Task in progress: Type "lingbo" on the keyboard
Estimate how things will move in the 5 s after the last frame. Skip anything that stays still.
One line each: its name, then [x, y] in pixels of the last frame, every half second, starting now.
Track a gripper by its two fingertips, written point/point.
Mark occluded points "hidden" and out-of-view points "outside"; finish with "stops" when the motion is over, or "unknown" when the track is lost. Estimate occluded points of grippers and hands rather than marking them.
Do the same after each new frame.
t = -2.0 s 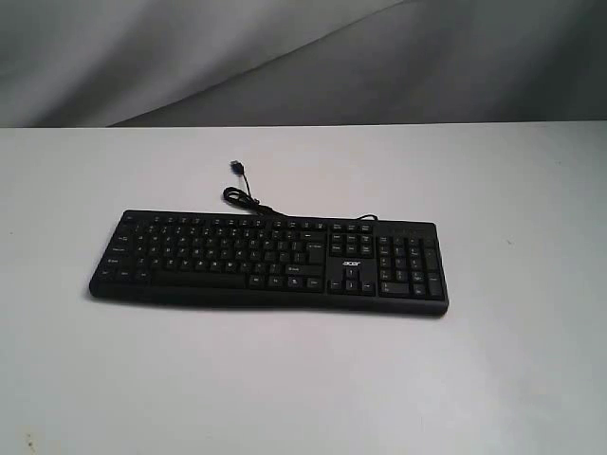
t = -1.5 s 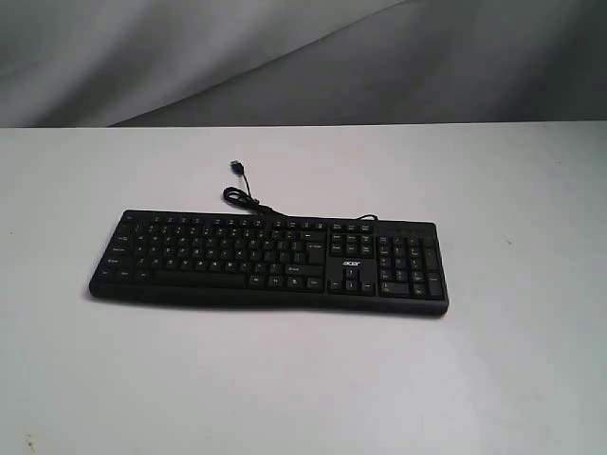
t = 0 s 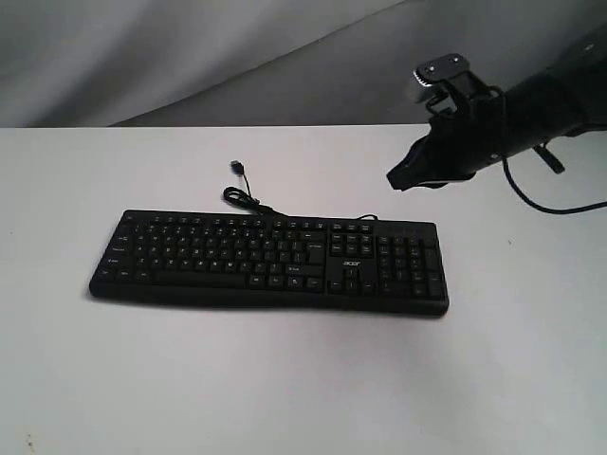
robot's right gripper: [374, 169]/[374, 169] [221, 262]/[221, 262] [199, 248]/[199, 248] [223, 239]/[223, 239] [230, 241]/[230, 241] [232, 245]/[232, 245] [230, 239]/[230, 239] [213, 225]/[213, 225] [214, 232]/[214, 232] [201, 221]/[201, 221] [183, 251]/[183, 251]

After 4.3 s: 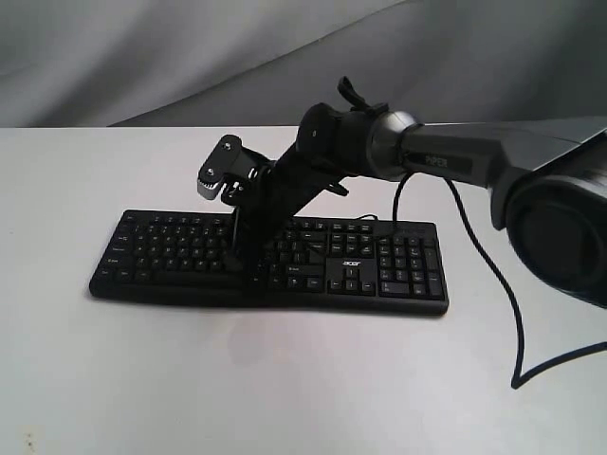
robot's right gripper: [214, 233]/[214, 233] [179, 236]/[179, 236] [186, 257]/[186, 257] [187, 243]/[187, 243] [187, 235]/[187, 235] [173, 237]/[173, 237] [171, 235]/[171, 235] [172, 242]/[172, 242] [169, 235]/[169, 235] [172, 245]/[172, 245] [173, 255]/[173, 255]

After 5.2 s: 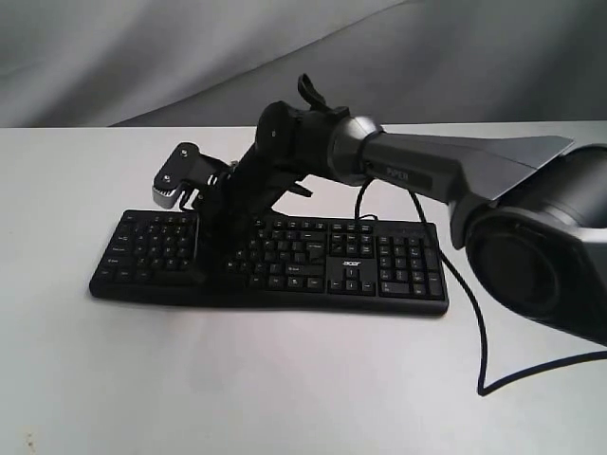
robot's right gripper: [173, 246]/[173, 246] [222, 218]/[222, 218] [224, 226]/[224, 226] [225, 234]/[225, 234] [221, 214]/[221, 214] [239, 77]/[239, 77] outside outside outside outside outside

